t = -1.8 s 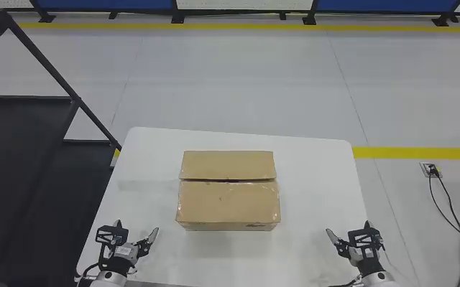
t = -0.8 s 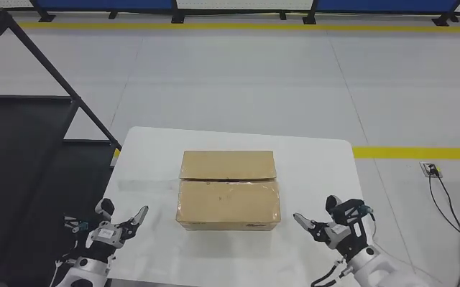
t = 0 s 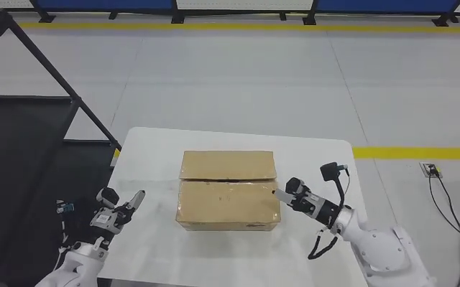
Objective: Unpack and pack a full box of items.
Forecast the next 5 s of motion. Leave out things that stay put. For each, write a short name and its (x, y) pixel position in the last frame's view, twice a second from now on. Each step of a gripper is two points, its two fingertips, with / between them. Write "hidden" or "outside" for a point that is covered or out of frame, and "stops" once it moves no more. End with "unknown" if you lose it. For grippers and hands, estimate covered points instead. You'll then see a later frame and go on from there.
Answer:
robot's left gripper: (108, 190)/(145, 192) (114, 187)/(146, 187) (116, 186)/(147, 187) (138, 190)/(171, 202) (151, 207)/(182, 233) (150, 206)/(182, 230) (150, 206)/(182, 230) (152, 207)/(184, 232) (152, 208)/(184, 232) (154, 209)/(186, 233) (151, 212)/(183, 235)
robot's right gripper: (273, 193)/(289, 183) (273, 186)/(281, 184) (287, 191)/(277, 188) (286, 237)/(275, 220) (280, 224)/(268, 215) (285, 184)/(268, 195) (264, 163)/(262, 185) (265, 119)/(259, 146) (261, 110)/(257, 138) (256, 104)/(253, 134) (252, 106)/(253, 135)

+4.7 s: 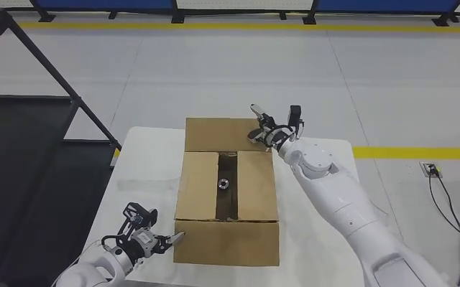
robot's left gripper: (153, 210)/(185, 234) (150, 214)/(183, 237) (149, 213)/(181, 237) (115, 202)/(148, 220) (117, 206)/(149, 225) (130, 207)/(163, 229) (143, 207)/(177, 232) (155, 199)/(191, 219) (134, 196)/(172, 213) (104, 200)/(143, 209) (121, 203)/(159, 218)
robot's right gripper: (253, 104)/(252, 133) (251, 109)/(255, 138) (251, 105)/(253, 133) (222, 137)/(233, 157) (209, 158)/(226, 174) (199, 160)/(213, 178) (200, 148)/(205, 172) (192, 140)/(193, 169) (200, 145)/(213, 163) (204, 154)/(218, 168) (192, 160)/(208, 175)

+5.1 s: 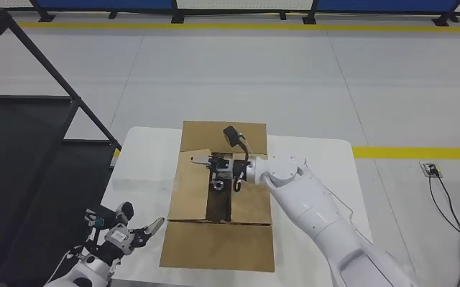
robot's left gripper: (126, 204)/(165, 220) (154, 204)/(190, 228) (144, 195)/(182, 206) (118, 204)/(155, 208) (115, 210)/(151, 211) (112, 212)/(148, 211) (107, 215)/(142, 211) (105, 214)/(140, 209) (84, 205)/(124, 204) (140, 192)/(179, 215) (164, 187)/(202, 208)
robot's right gripper: (193, 157)/(205, 174) (184, 152)/(192, 170) (175, 160)/(183, 174) (197, 146)/(197, 160) (214, 142)/(210, 156) (214, 143)/(211, 158) (215, 143)/(211, 158) (217, 143)/(213, 157) (225, 141)/(220, 154) (281, 149)/(268, 154) (302, 154)/(285, 159)

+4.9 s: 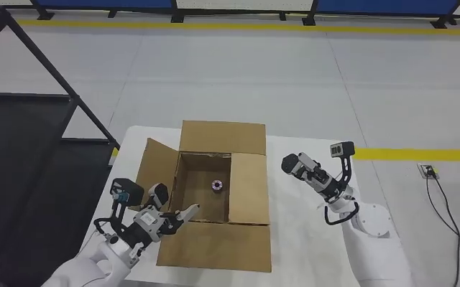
robot's left gripper: (164, 187)/(201, 207) (200, 190)/(232, 203) (230, 197)/(258, 208) (240, 184)/(270, 204) (274, 187)/(308, 222) (284, 197)/(315, 229) (291, 184)/(324, 215) (214, 160)/(246, 189) (91, 188)/(113, 199) (77, 206)/(90, 215) (69, 203)/(73, 204)
robot's right gripper: (302, 154)/(285, 159) (331, 150)/(308, 155) (361, 151)/(332, 156) (378, 144)/(345, 148) (421, 156)/(383, 157) (438, 163)/(398, 162) (432, 158)/(393, 157) (381, 143)/(357, 142) (251, 166)/(269, 155) (228, 173)/(254, 160) (220, 196)/(252, 169)

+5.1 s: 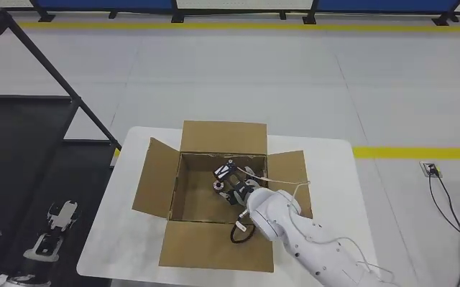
blue spray can: (241, 189) (241, 189) (242, 188) (262, 172) (298, 157) (339, 182) (337, 188) stops
robot's right gripper: (219, 196)/(251, 170) (227, 192)/(246, 176) (234, 191)/(247, 181) (228, 185)/(238, 177) (294, 155)/(310, 154) (336, 175)/(350, 178) (332, 180)/(346, 182) (328, 178)/(355, 183) (285, 157)/(334, 151) (198, 196)/(230, 166) (204, 195)/(234, 173)

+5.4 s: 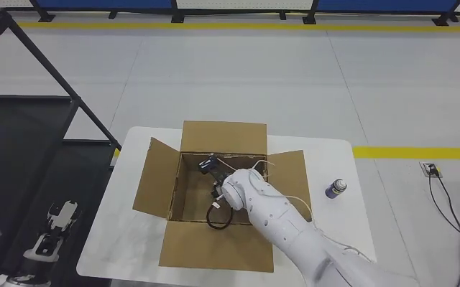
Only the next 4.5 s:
small metal cylinder: (218, 187) (210, 179) (224, 178) (301, 189) (340, 207) (337, 215) (336, 216) (322, 213) (319, 217) (321, 220)
robot's right gripper: (209, 193)/(230, 180) (208, 185)/(214, 181) (208, 177)/(214, 172) (309, 167)/(320, 167) (335, 209)/(343, 211) (333, 212)/(341, 213) (322, 210)/(347, 215) (300, 209)/(321, 206) (297, 218)/(322, 213) (305, 226)/(336, 225)

